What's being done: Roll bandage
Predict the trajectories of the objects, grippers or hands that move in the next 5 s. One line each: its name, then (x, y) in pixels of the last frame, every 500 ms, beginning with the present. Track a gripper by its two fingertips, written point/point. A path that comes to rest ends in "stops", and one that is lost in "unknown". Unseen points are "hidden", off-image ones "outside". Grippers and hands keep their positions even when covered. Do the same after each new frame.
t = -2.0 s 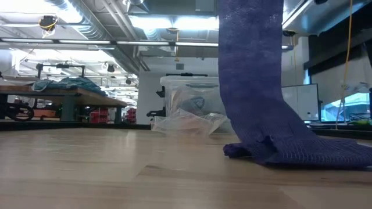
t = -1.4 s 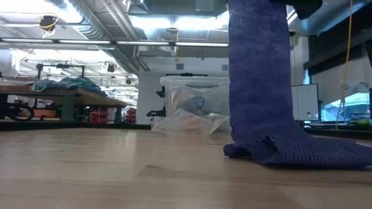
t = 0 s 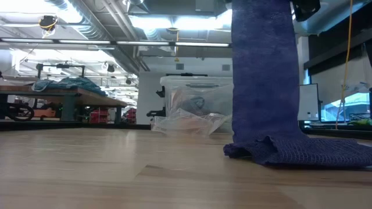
purple bandage: (276, 92) (274, 91) (279, 90) (280, 89) (285, 87) (303, 85) (310, 85) (292, 68) (269, 46) (283, 48) (283, 47)

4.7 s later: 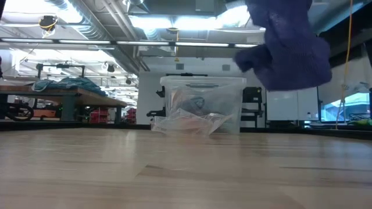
purple bandage: (288, 49) (279, 45) (269, 41) (295, 67) (277, 84) (258, 92) (255, 90) (258, 85) (264, 78) hidden hidden
left gripper: outside outside outside outside outside (237, 51)/(241, 45) (234, 46)/(238, 40) (236, 37)/(239, 31) (241, 25)/(244, 19) outside outside
right gripper: outside outside outside outside outside (251, 20)/(256, 18) (281, 36)/(279, 21) (294, 46)/(289, 36) (296, 52)/(290, 60) outside outside

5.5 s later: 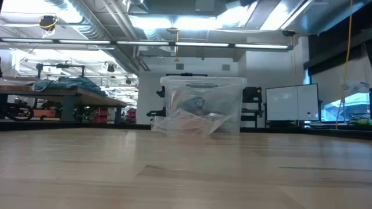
purple bandage: hidden (270, 10) (273, 56) (272, 68) (277, 68) (298, 80) (316, 87) (315, 83) (316, 86) (319, 89) (310, 89)
right gripper: outside outside outside outside outside outside outside outside (304, 2)/(317, 11) (316, 5)/(321, 14) (309, 13)/(309, 21)

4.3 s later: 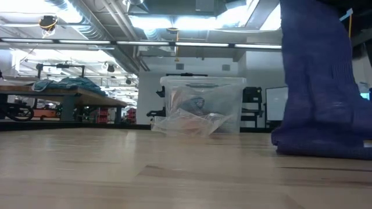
purple bandage: (323, 89) (313, 89) (304, 89) (297, 85) (312, 89) (334, 92) hidden hidden hidden (262, 7) (277, 10)
right gripper: (319, 1)/(325, 12) (312, 10)/(314, 18) (305, 19)/(302, 25) (300, 26)/(301, 35) (289, 38)/(294, 43) outside outside outside outside outside outside

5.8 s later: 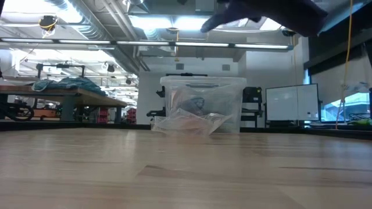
purple bandage: (275, 13) (279, 13) (279, 15) (278, 15) (294, 13) (281, 10) (294, 9) (300, 9) (290, 21) (297, 47) (301, 70)

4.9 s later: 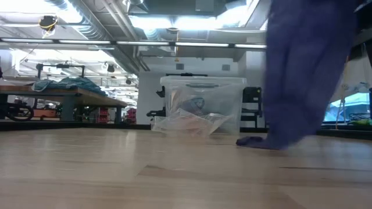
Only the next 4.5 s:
purple bandage: (303, 69) (293, 75) (282, 81) (285, 80) (286, 79) (287, 77) (295, 77) (298, 76) (299, 71) (260, 63)

